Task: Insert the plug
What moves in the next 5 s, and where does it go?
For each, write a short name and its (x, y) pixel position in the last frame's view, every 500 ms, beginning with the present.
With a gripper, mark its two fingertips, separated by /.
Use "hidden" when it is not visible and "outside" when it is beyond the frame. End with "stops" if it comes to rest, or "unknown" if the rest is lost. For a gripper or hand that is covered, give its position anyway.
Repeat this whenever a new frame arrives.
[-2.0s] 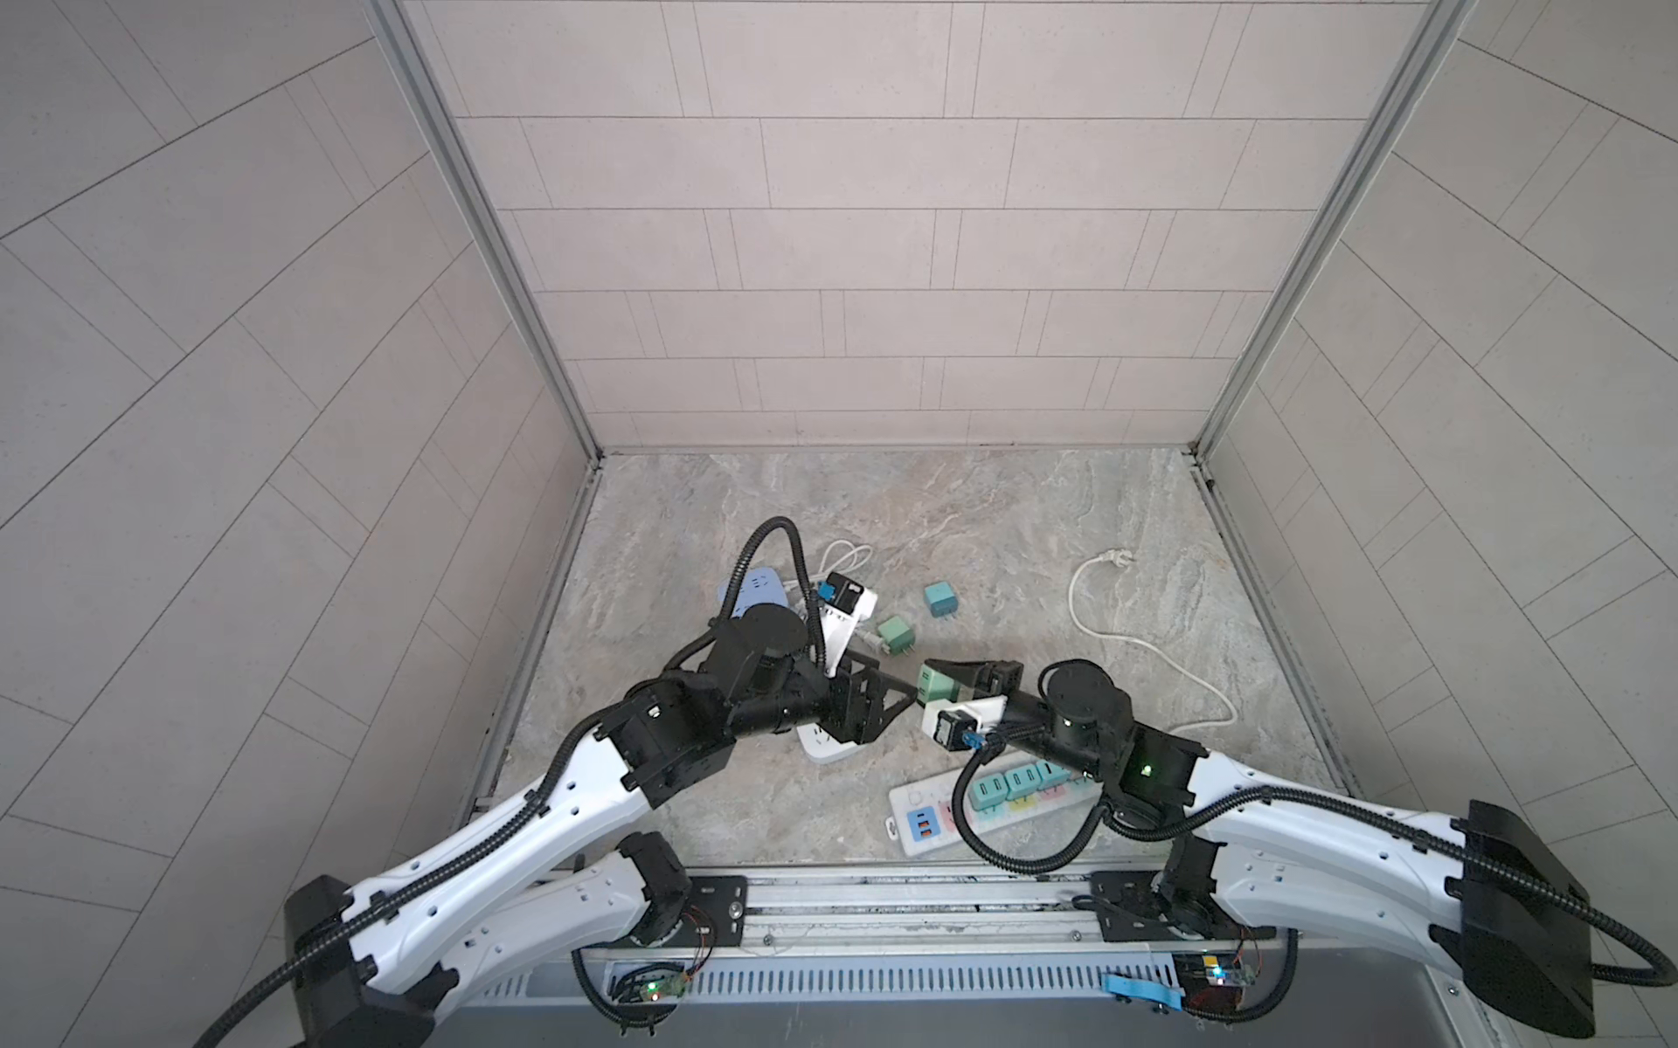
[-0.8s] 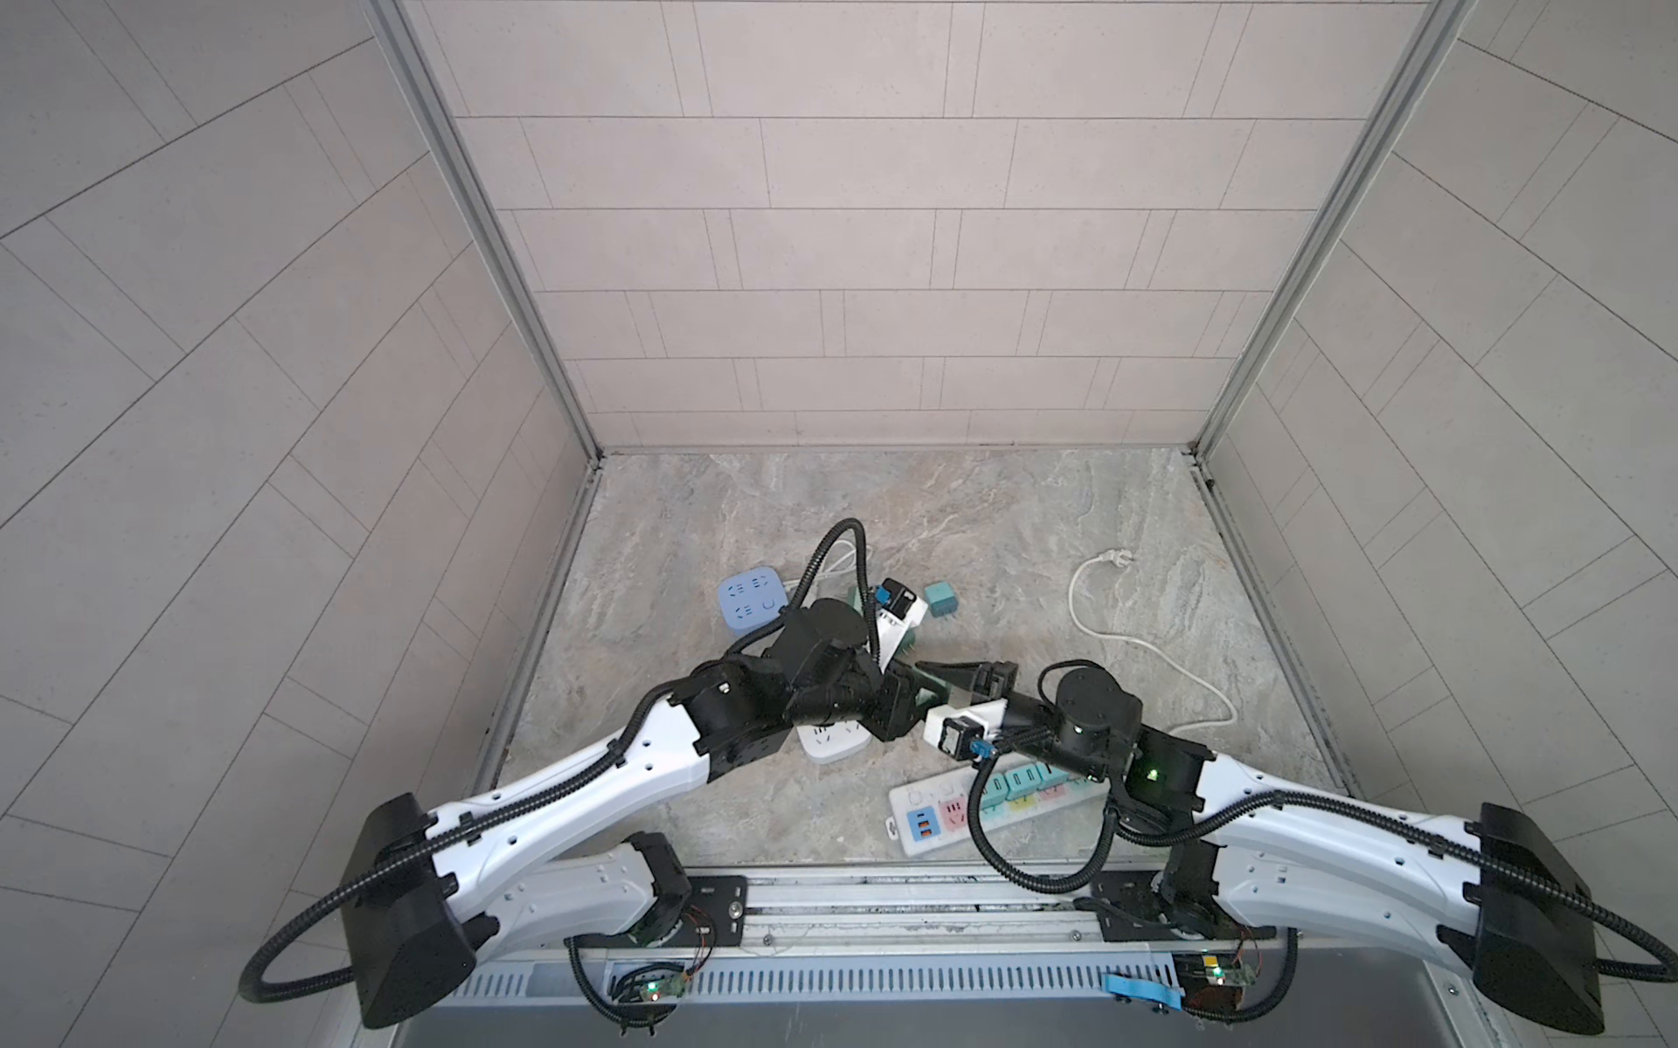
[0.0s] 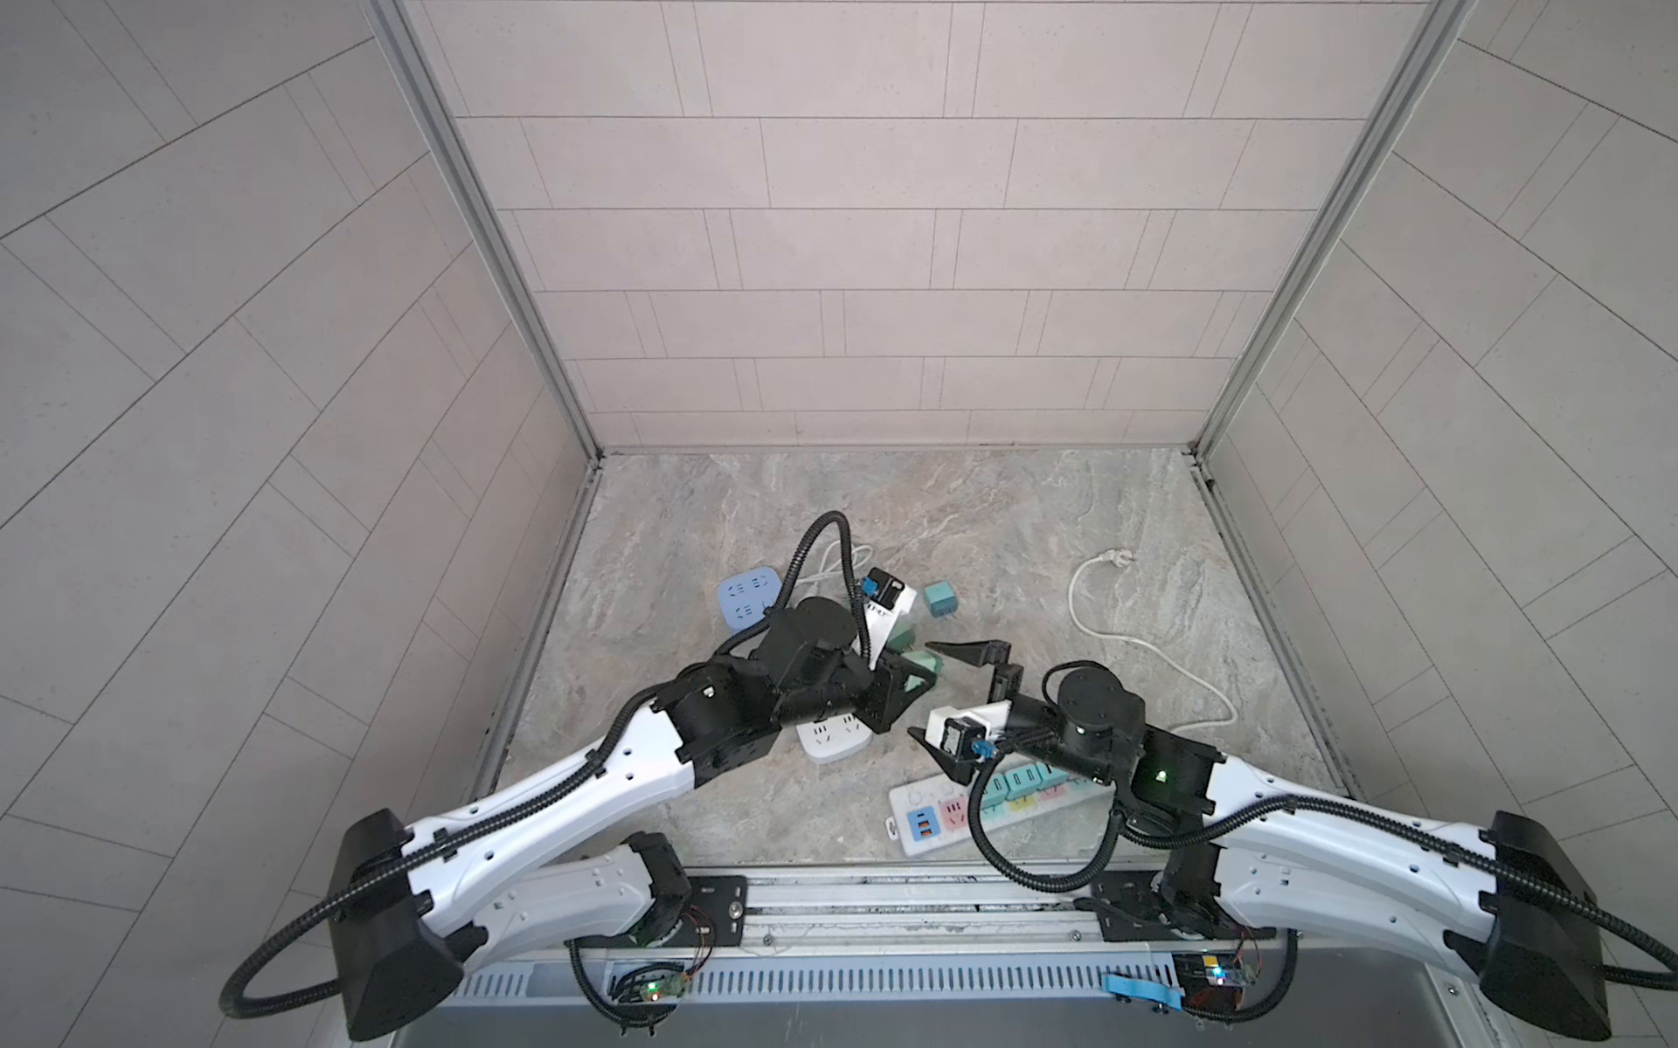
green plug adapter: (920, 668) (874, 651) (884, 673) hidden hidden hidden hidden hidden hidden hidden hidden
left gripper: (936, 679)/(912, 658) (891, 666)/(863, 645) (893, 687)/(869, 669) (905, 702)/(882, 686) (935, 739)/(911, 727) (973, 774)/(946, 769) (980, 785)/(951, 783) (974, 794)/(941, 799) stops
right gripper: (926, 645)/(907, 731) (1038, 583)/(996, 609) (1109, 611)/(1085, 602) (1139, 627)/(1120, 611) (1141, 630)/(1122, 615) (1141, 632)/(1122, 619) (1141, 634)/(1122, 621) (1141, 634)/(1122, 621) (1141, 634)/(1122, 621) (1142, 625)/(1123, 612) (1146, 602)/(1125, 591)

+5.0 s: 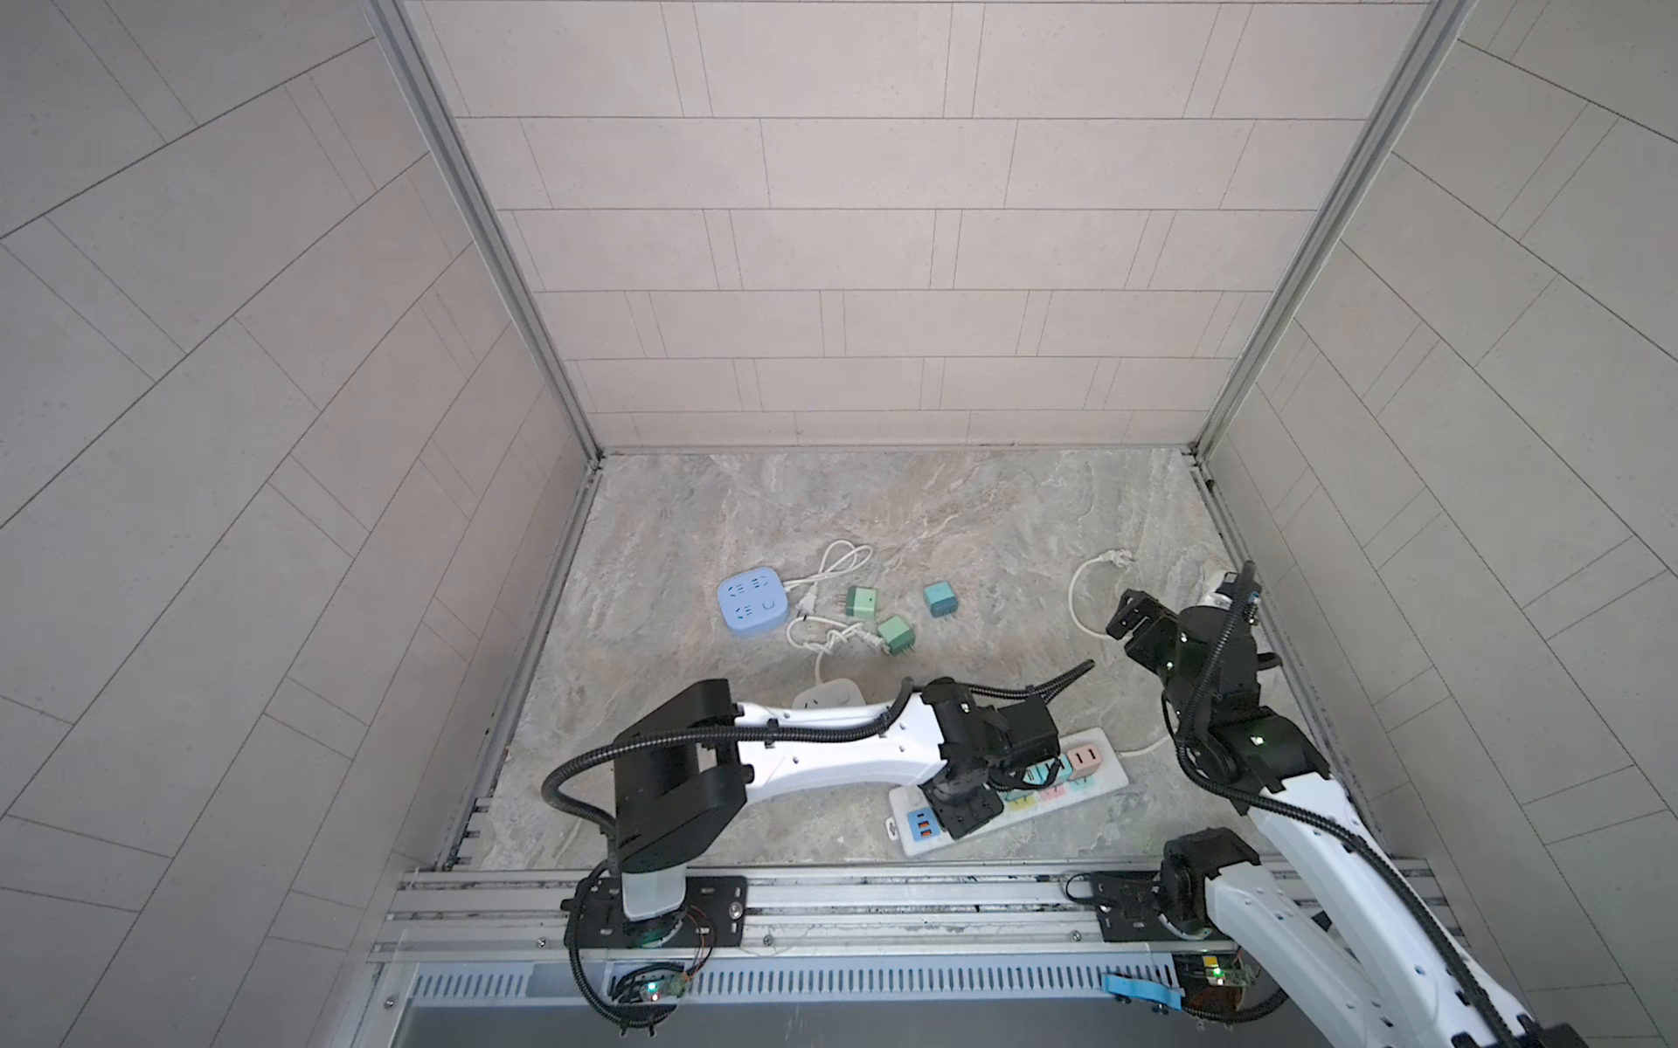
green plug adapter: hidden hidden hidden (954, 794) (954, 794) (954, 794) (954, 794) hidden hidden (1025, 781) (1025, 781)
long white power strip: (1007, 791) (1007, 791) (1007, 791) (1007, 791) (1007, 791) (1007, 791) (1007, 791) (1044, 777) (1067, 768) stops
left gripper: (973, 794)/(939, 802) (975, 793)/(938, 802) (976, 782)/(933, 792) (966, 738)/(920, 741) (876, 707)/(820, 708) (742, 687)/(671, 690) (742, 689)/(666, 697) (750, 669)/(705, 674) stops
right gripper: (1146, 600)/(1125, 589) (1128, 601)/(1132, 650) (1124, 612)/(1136, 664) (1083, 633)/(1100, 684) (990, 713)/(993, 745) (870, 823)/(849, 830) (855, 831)/(836, 854) (904, 775)/(884, 797) (923, 714)/(903, 735) (909, 646)/(888, 665) (901, 620)/(874, 637)

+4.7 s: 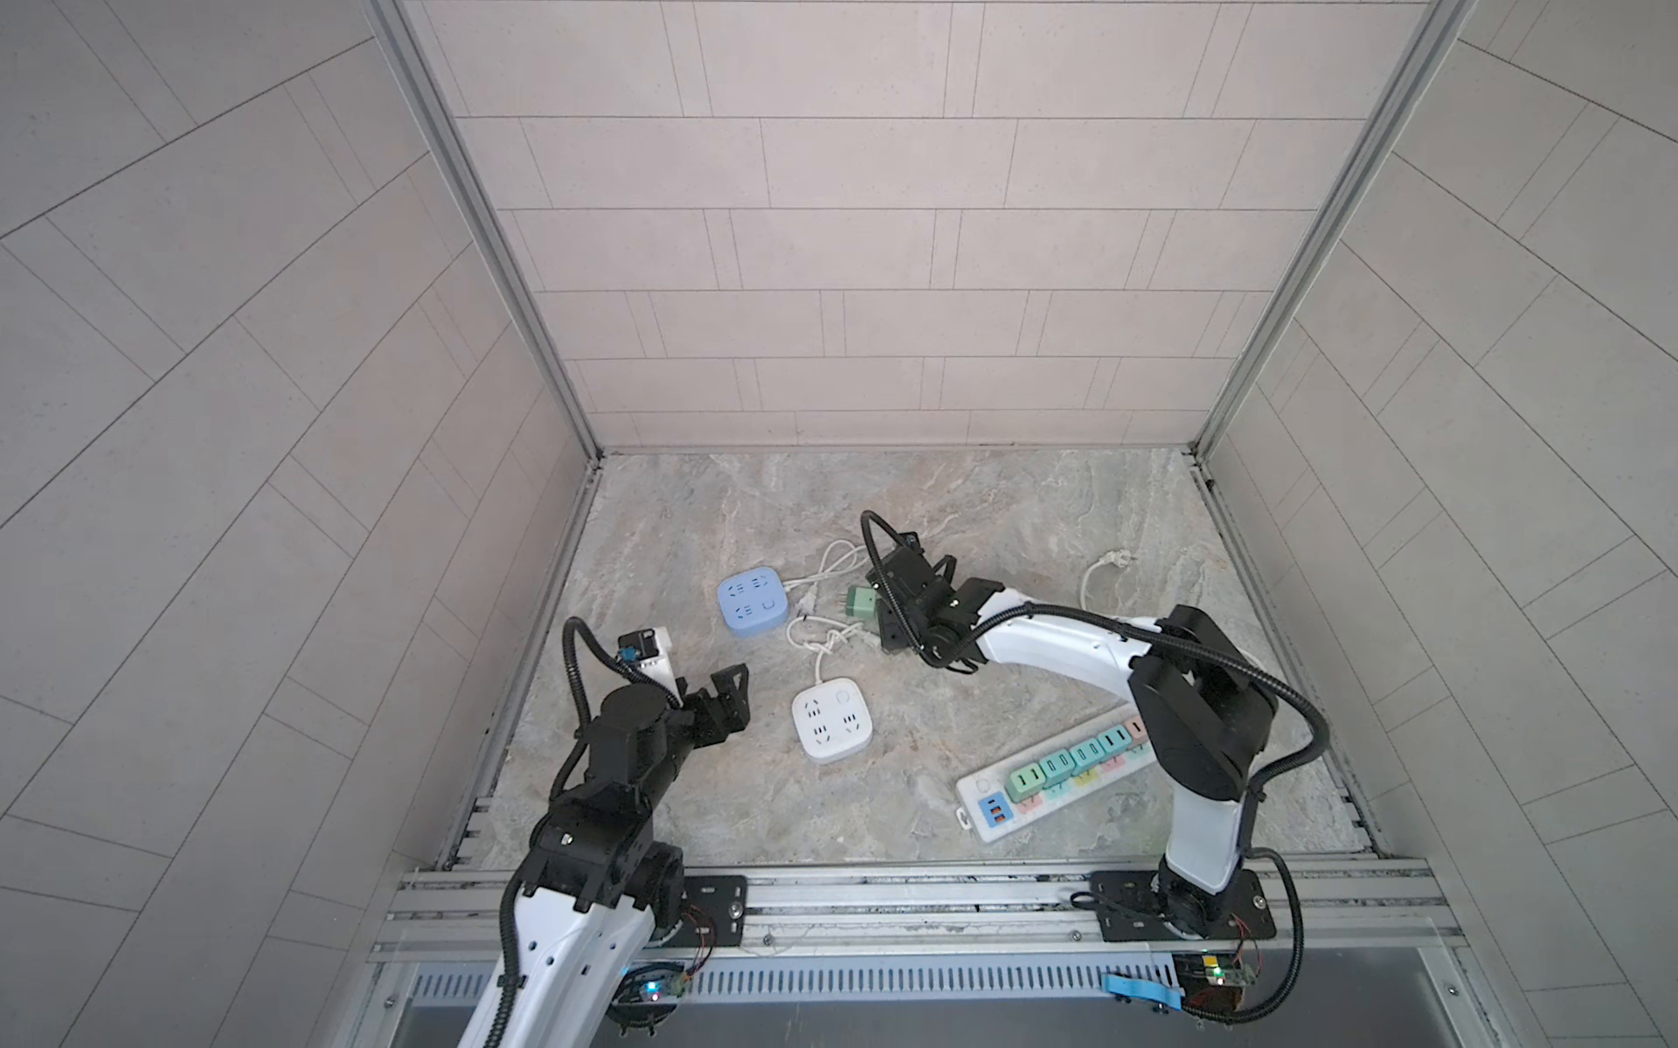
left gripper: (747, 663)/(716, 673) (752, 667)/(720, 673) (752, 666)/(721, 671) (752, 665)/(721, 671) (768, 651)/(740, 652) (788, 632)/(764, 629) (812, 614)/(793, 610) (849, 622)/(828, 608) (876, 640)/(850, 615) (884, 654)/(857, 628) (887, 663)/(867, 639)
right gripper: (907, 618)/(884, 637) (896, 620)/(868, 637) (905, 625)/(876, 643) (909, 632)/(883, 651) (906, 638)/(884, 657) (902, 644)/(884, 662) (898, 635)/(884, 664) (883, 630)/(878, 670) stops

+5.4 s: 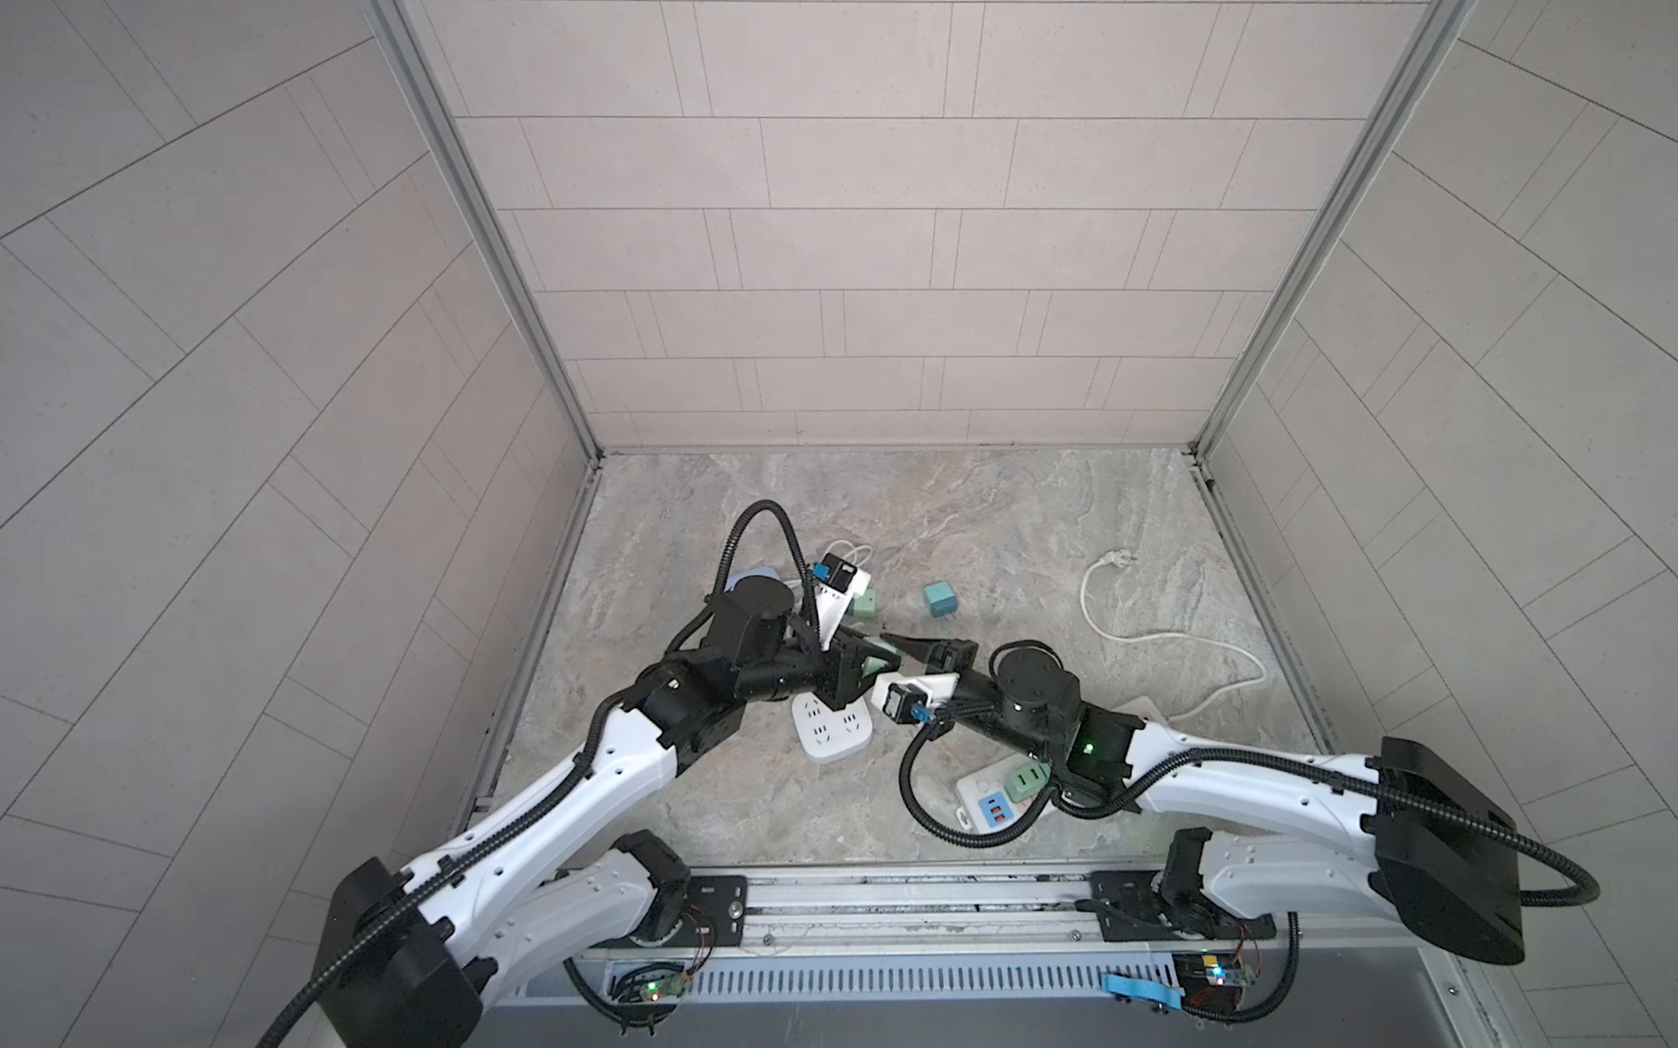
green plug adapter: (878, 660) (838, 639) (797, 618) (829, 600) hidden hidden hidden hidden hidden hidden hidden
left gripper: (891, 665)/(873, 647) (852, 646)/(829, 631) (813, 626)/(784, 616) (849, 630)/(822, 616) (870, 675)/(846, 664) (881, 706)/(853, 699) (869, 716)/(838, 714) stops
right gripper: (878, 634)/(873, 684) (933, 596)/(905, 651) (989, 558)/(936, 618) (1052, 571)/(1013, 585) (1078, 592)/(1052, 582) stops

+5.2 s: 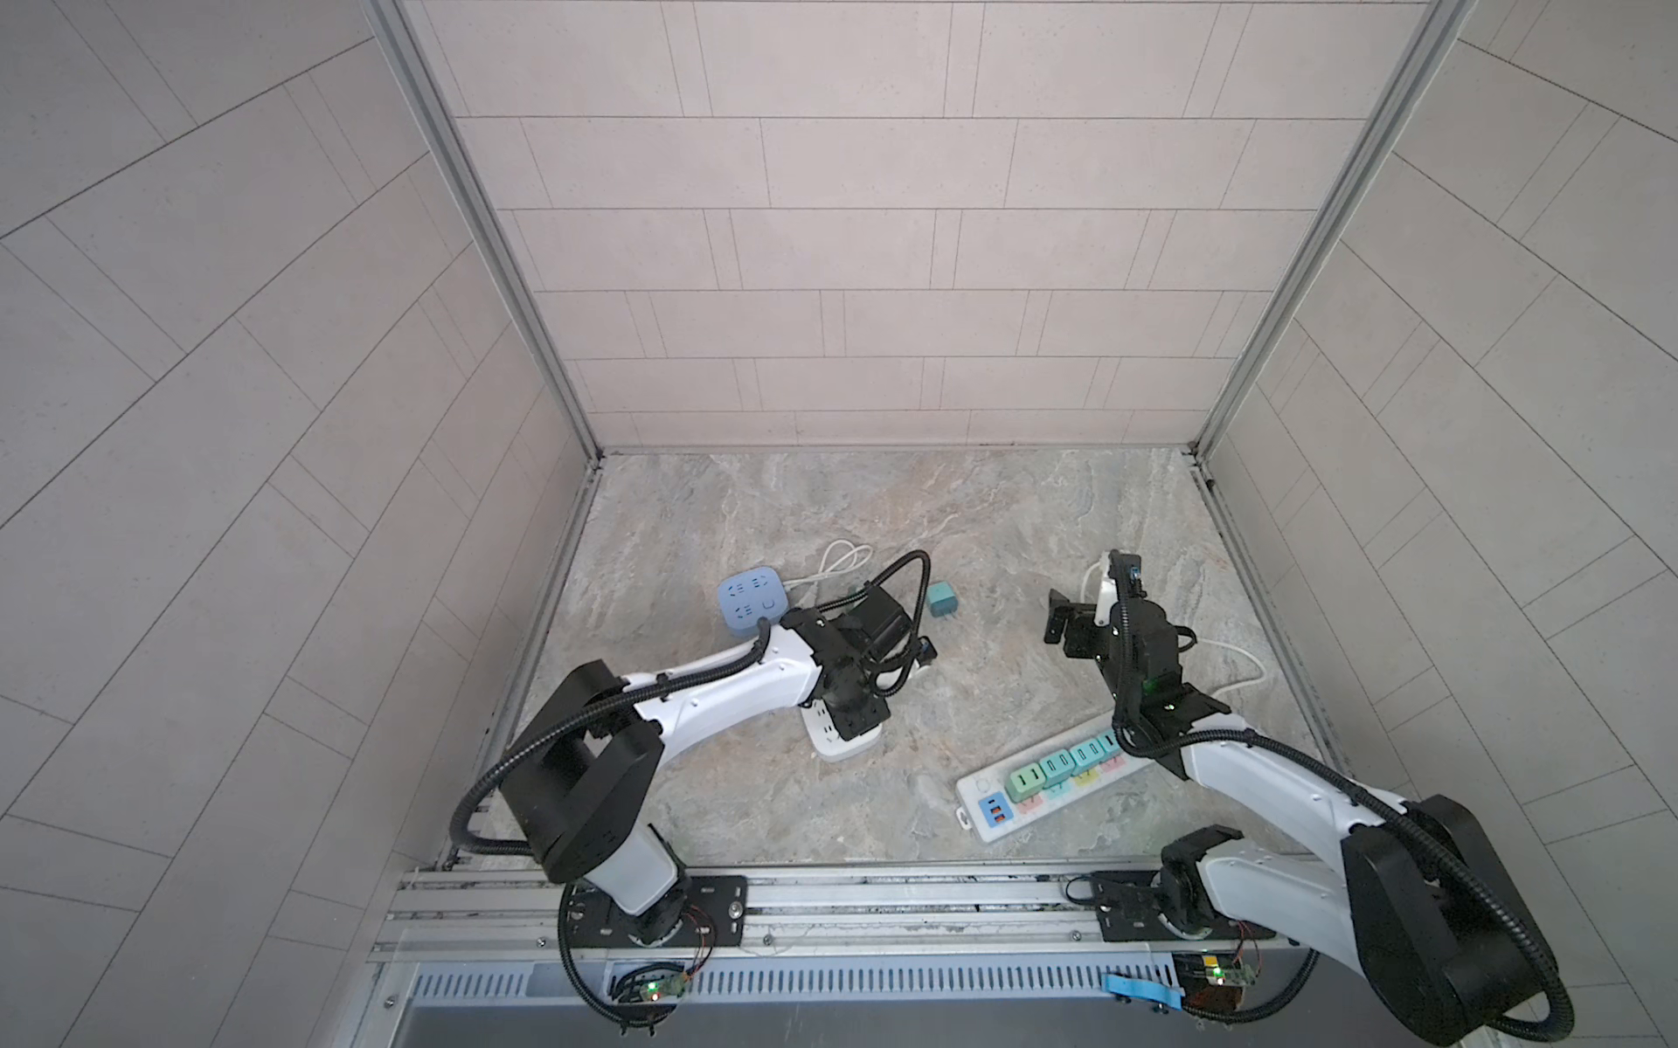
left gripper: (873, 705)/(842, 710) (877, 703)/(843, 708) (883, 694)/(841, 701) (833, 623)/(803, 626) (782, 624)/(765, 625) (770, 654)/(754, 656) (774, 651)/(757, 654) (776, 650)/(758, 652) (778, 650)/(760, 652) (805, 634)/(785, 633) (858, 621)/(833, 610)
right gripper: (1075, 597)/(1049, 589) (1075, 597)/(1051, 589) (1077, 599)/(1053, 591) (1076, 597)/(1052, 589) (1027, 564)/(1003, 560) (957, 549)/(929, 553) (951, 578)/(919, 587) (951, 593)/(918, 606) (950, 598)/(922, 611) (941, 604)/(920, 624) (915, 602)/(906, 639)

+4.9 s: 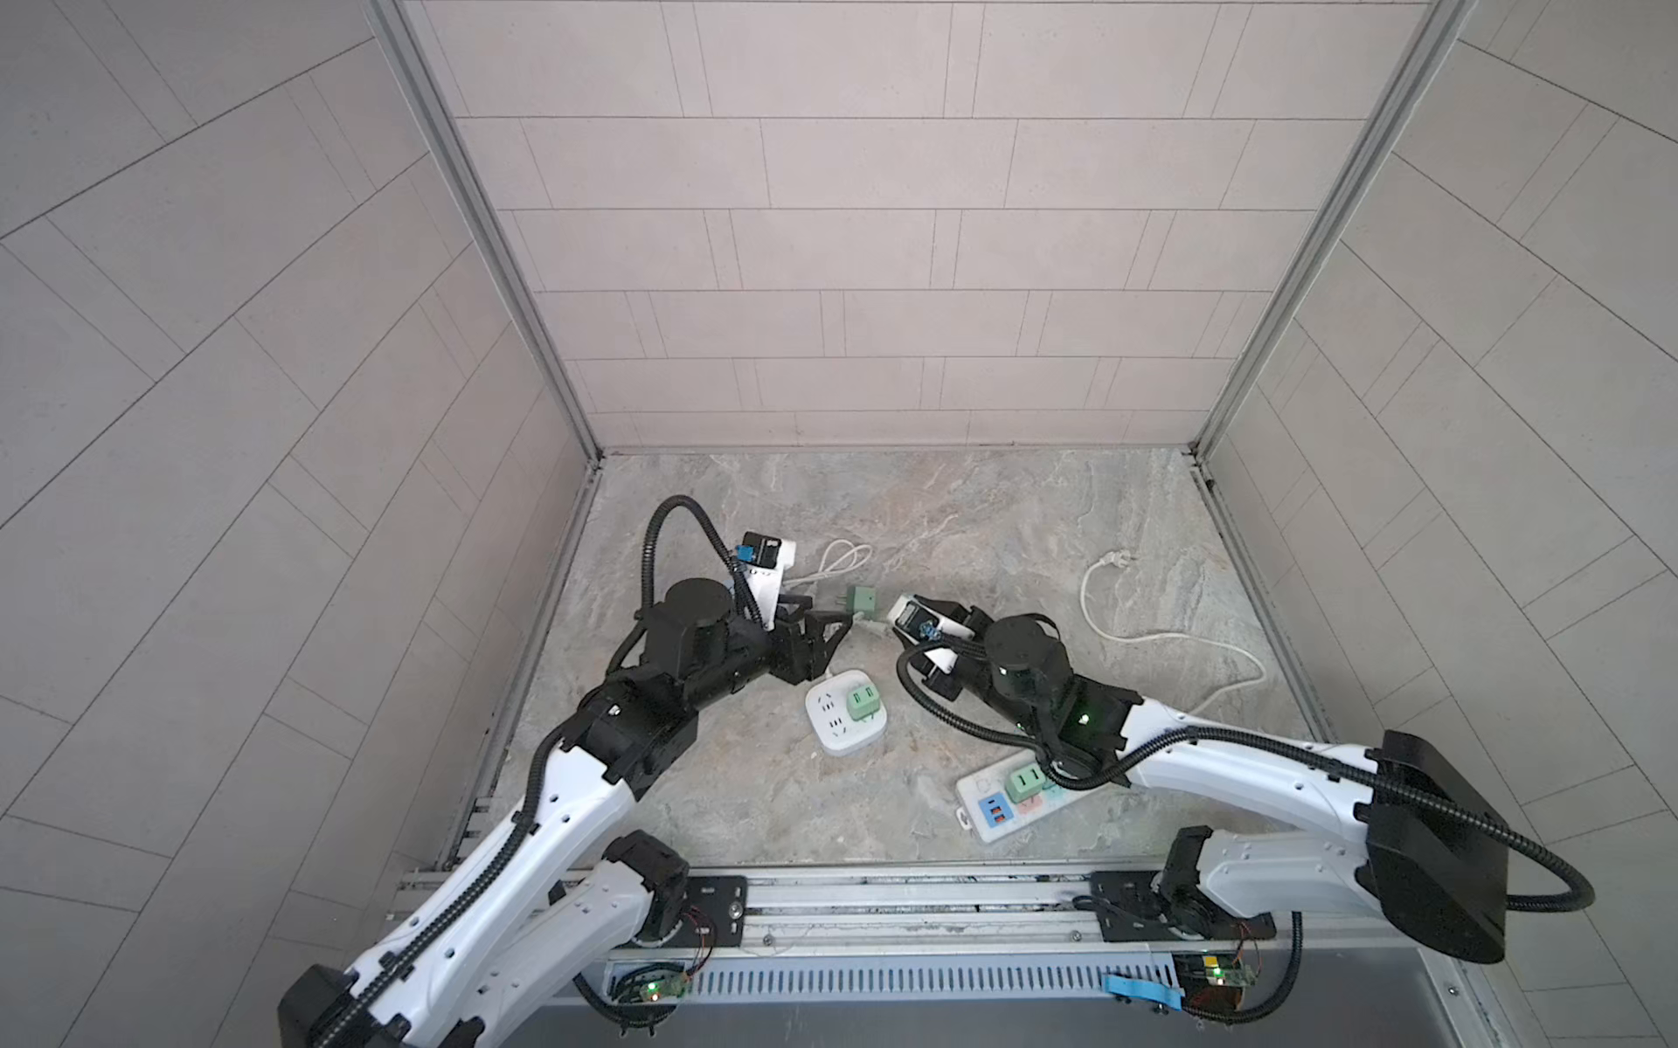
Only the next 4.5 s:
teal plug adapter: hidden (891, 618) (888, 624) (881, 639) (877, 647) (851, 625) (842, 605) hidden hidden hidden
left gripper: (852, 618)/(829, 610) (881, 634)/(852, 610) (887, 640)/(863, 614) (890, 650)/(871, 627) (890, 655)/(870, 634) (864, 636)/(840, 617) (847, 632)/(823, 615) (840, 691)/(814, 679) (859, 713)/(830, 705) (861, 718)/(830, 714)
right gripper: (920, 603)/(910, 639) (894, 597)/(889, 639) (885, 605)/(885, 647) (873, 619)/(879, 661) (873, 626)/(876, 682) (921, 604)/(906, 659) (1020, 564)/(981, 596) (1055, 579)/(1026, 578) stops

